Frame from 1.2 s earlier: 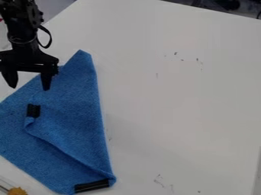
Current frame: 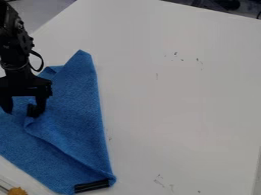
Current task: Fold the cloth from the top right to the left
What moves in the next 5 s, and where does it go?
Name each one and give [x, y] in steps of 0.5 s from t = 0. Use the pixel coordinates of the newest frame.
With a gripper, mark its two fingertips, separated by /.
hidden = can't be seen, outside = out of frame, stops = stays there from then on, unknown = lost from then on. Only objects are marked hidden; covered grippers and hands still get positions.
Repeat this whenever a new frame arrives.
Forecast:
blue cloth: [60, 127] [57, 127] [55, 127] [54, 127] [54, 127] [54, 127] [54, 127] [54, 127] [54, 128] [53, 128] [51, 128]
black robot gripper: [9, 113]/[40, 114] [13, 113]/[34, 114] [18, 113]/[28, 114] [24, 108]/[30, 109] [38, 99]/[44, 99] [39, 98]/[52, 98] [24, 104]/[49, 103] [12, 110]/[44, 108] [8, 112]/[35, 111] [7, 113]/[28, 114] [15, 113]/[26, 114]

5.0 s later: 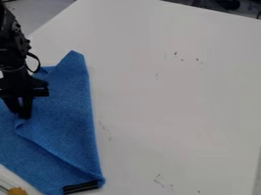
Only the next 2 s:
blue cloth: [51, 128] [51, 128] [54, 128] [58, 128] [63, 130]
black robot gripper: [15, 113]/[26, 114] [9, 113]/[35, 111] [23, 107]/[37, 106] [43, 98]/[48, 99] [70, 88]/[75, 89]

